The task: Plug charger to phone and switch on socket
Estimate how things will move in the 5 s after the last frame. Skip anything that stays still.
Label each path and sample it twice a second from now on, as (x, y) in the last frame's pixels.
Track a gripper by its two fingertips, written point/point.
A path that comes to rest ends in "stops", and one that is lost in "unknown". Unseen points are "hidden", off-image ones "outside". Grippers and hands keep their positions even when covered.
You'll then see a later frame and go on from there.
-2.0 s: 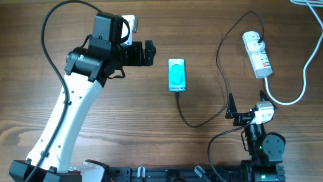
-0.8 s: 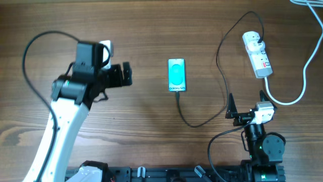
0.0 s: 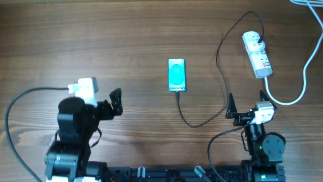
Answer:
robot's left gripper: (93, 92)/(119, 90) (93, 96)/(121, 100) (86, 94)/(114, 97) (88, 92)/(115, 95) (85, 91)/(112, 93) (83, 97)/(110, 96) (81, 98)/(108, 96) stops

